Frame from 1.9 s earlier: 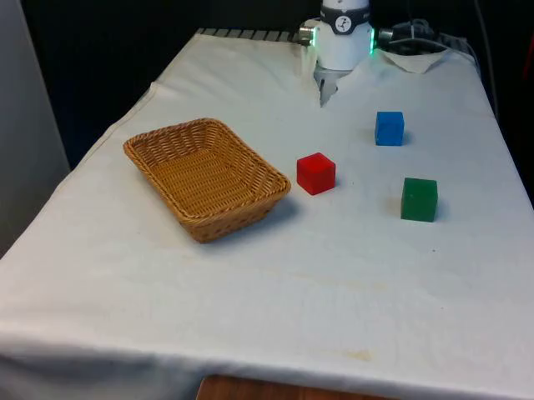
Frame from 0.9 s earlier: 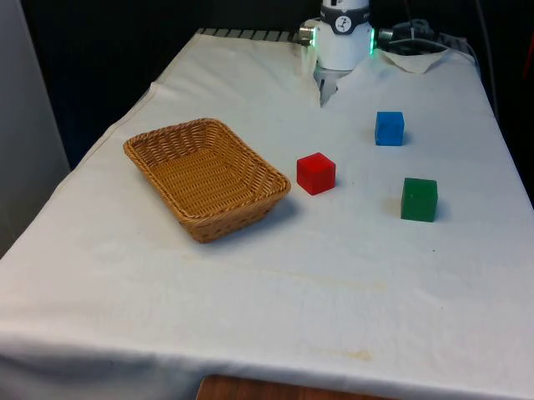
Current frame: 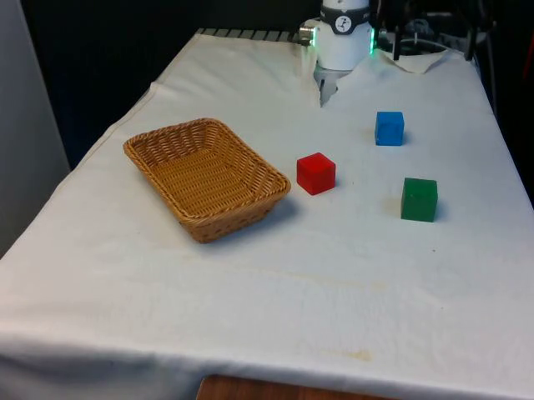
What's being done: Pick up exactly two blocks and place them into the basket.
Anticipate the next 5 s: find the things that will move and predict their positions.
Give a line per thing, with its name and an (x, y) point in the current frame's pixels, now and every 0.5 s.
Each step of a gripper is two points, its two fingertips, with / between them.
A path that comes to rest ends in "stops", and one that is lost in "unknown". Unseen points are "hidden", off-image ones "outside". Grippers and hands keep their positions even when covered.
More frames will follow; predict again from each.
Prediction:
green block: (419, 199) (419, 199) (419, 199) (419, 199) (419, 199) (419, 199) (419, 200) (425, 183) (419, 162) (409, 141) (391, 131)
black two-finger gripper: (395, 58)/(468, 59) (409, 99)/(477, 101) (403, 126)/(468, 130) (398, 156)/(462, 161) (391, 182)/(451, 190) (386, 205)/(441, 213) (396, 209)/(436, 215) (403, 193)/(441, 197) (395, 173)/(435, 177) (385, 155)/(425, 158) (369, 144)/(409, 147)

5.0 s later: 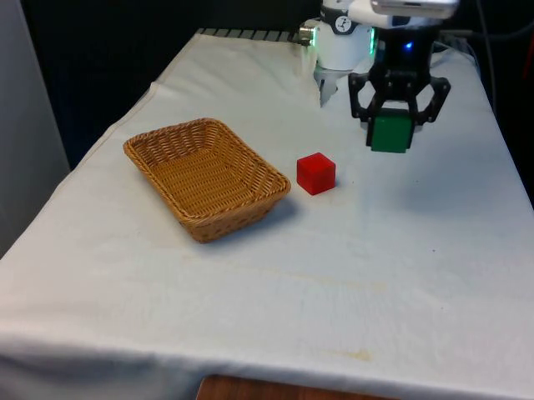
green block: (391, 131) (360, 132) (350, 143) (336, 147) (308, 153) (285, 151) (260, 151) (231, 154) (225, 171) (222, 181) (222, 181)
black two-finger gripper: (369, 144)/(409, 147) (339, 146)/(378, 148) (330, 159)/(370, 158) (318, 163)/(357, 161) (292, 169)/(328, 166) (268, 167)/(304, 165) (243, 165)/(279, 164) (213, 167)/(249, 169) (201, 178)/(249, 182) (195, 178)/(250, 183) (195, 162)/(253, 168)

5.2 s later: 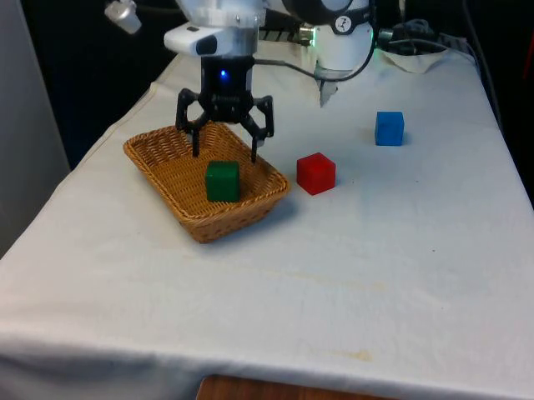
black two-finger gripper: (195, 156)/(254, 162) (217, 138)/(277, 142) (239, 121)/(302, 124) (269, 116)/(333, 117) (293, 120)/(356, 118) (298, 123)/(360, 121) (299, 135)/(358, 132) (300, 153)/(355, 147) (298, 167)/(350, 158) (295, 178)/(343, 165) (295, 180)/(340, 166)

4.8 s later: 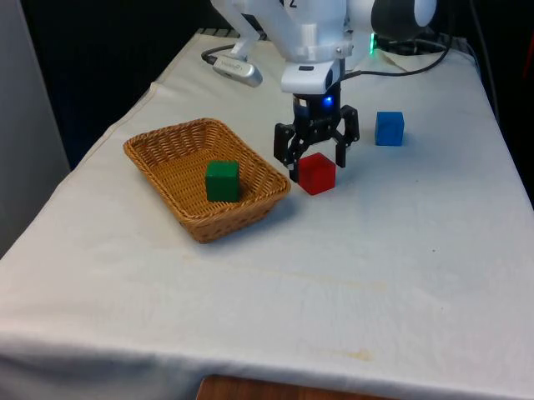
red block: (316, 173) (316, 173) (320, 173) (325, 158) (328, 143) (330, 127) (329, 115) (317, 114) (306, 116) (296, 120) (292, 120)
black two-finger gripper: (295, 180)/(340, 166) (295, 181)/(340, 167) (305, 182)/(332, 171) (309, 167)/(337, 157) (311, 152)/(341, 143) (313, 137)/(343, 128) (311, 124)/(343, 116) (300, 123)/(333, 116) (289, 124)/(323, 118) (279, 127)/(314, 123) (276, 128)/(310, 126)

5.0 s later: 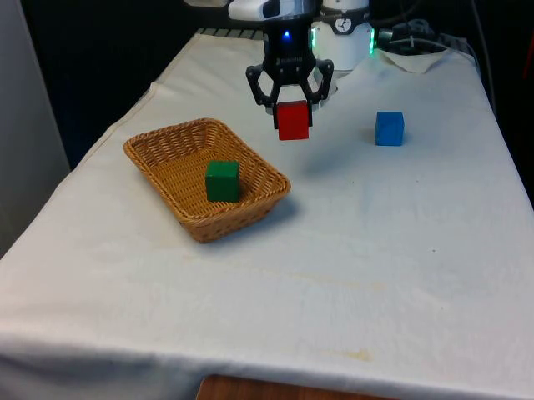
red block: (292, 120) (291, 121) (289, 121) (275, 123) (251, 131) (237, 120) (229, 127) (221, 134) (213, 142) (206, 151) (204, 154)
black two-finger gripper: (276, 128)/(310, 126) (275, 127)/(309, 126) (274, 126)/(307, 127) (259, 126)/(291, 128) (238, 133)/(268, 138) (223, 122)/(254, 127) (215, 128)/(245, 135) (207, 134)/(236, 142) (199, 140)/(227, 150) (191, 144)/(225, 157) (186, 140)/(222, 155)

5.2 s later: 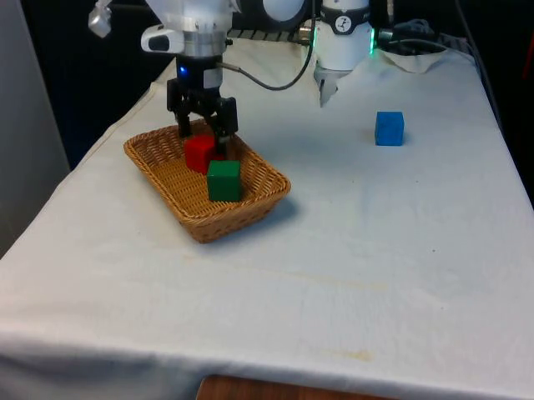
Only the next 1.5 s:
black two-finger gripper: (184, 137)/(221, 152) (194, 119)/(230, 132) (216, 116)/(257, 128) (239, 113)/(284, 124)

